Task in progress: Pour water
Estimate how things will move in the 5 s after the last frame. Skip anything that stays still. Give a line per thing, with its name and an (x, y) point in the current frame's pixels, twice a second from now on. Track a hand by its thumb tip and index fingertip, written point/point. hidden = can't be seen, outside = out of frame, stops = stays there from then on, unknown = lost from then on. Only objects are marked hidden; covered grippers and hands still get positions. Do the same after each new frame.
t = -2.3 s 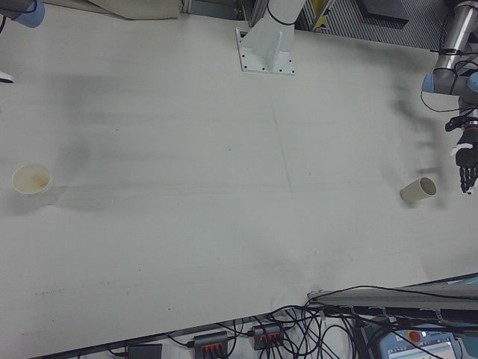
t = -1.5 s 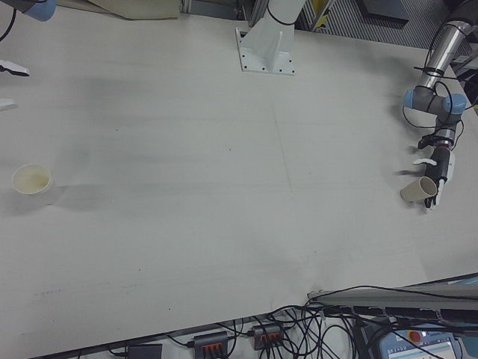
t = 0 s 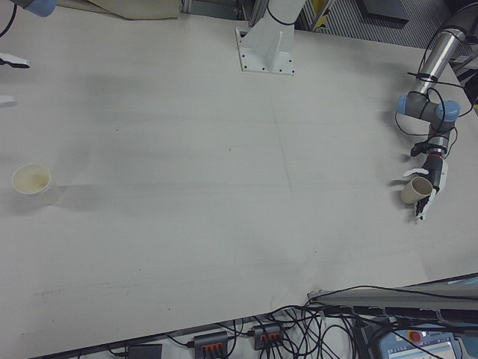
white paper cup: (36, 184) (36, 184) (36, 184) (36, 184) (36, 184) (36, 184) (36, 184) (36, 184) (63, 181) (117, 176) (208, 169)
beige paper cup: (416, 191) (437, 188) (458, 184) (474, 180) (471, 169) (467, 158) (465, 154) (465, 155) (465, 154) (466, 153) (421, 163)
left robot hand: (29, 65)/(16, 102) (27, 65)/(14, 103) (25, 64)/(12, 105) (23, 64)/(10, 106) outside outside outside (47, 167)/(38, 209) (71, 164)/(68, 206) (118, 158)/(126, 199) (201, 150)/(221, 194)
right robot hand: (403, 176)/(419, 215) (426, 174)/(440, 205) (448, 173)/(461, 195) (465, 169)/(477, 185) (461, 159)/(474, 172) (457, 149)/(471, 160) (456, 145)/(470, 156) (456, 146)/(470, 156) (456, 145)/(471, 155) (457, 143)/(472, 153) (412, 153)/(420, 165)

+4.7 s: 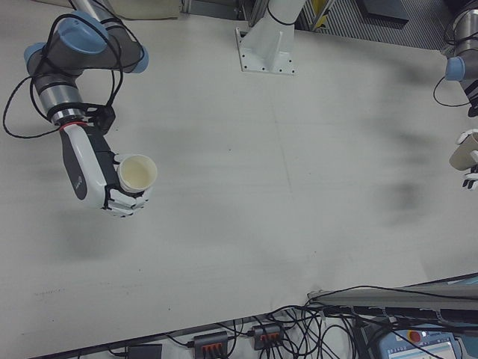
white paper cup: (137, 174) (249, 165) hidden hidden hidden (342, 154) (238, 139) (144, 130) (90, 142) (36, 153) (3, 160)
beige paper cup: (466, 153) (395, 170) (380, 171) (378, 169) hidden hidden hidden (462, 164) (456, 167) (450, 170) (444, 171)
left robot hand: (135, 156)/(148, 196) (240, 147)/(264, 193) (321, 144)/(356, 176) (398, 142)/(444, 156) (377, 152)/(420, 170) (327, 151)/(365, 175) (226, 128)/(255, 161) (137, 114)/(157, 151) (95, 131)/(101, 161) (52, 148)/(44, 170) (25, 158)/(8, 176)
right robot hand: (457, 143)/(472, 153) (385, 159)/(390, 172) (371, 160)/(374, 174) (368, 158)/(371, 172) (381, 159)/(384, 173) (399, 159)/(404, 173) (430, 157)/(438, 169) (453, 155)/(464, 167) (446, 158)/(455, 169) (439, 160)/(447, 172) (436, 158)/(440, 174)

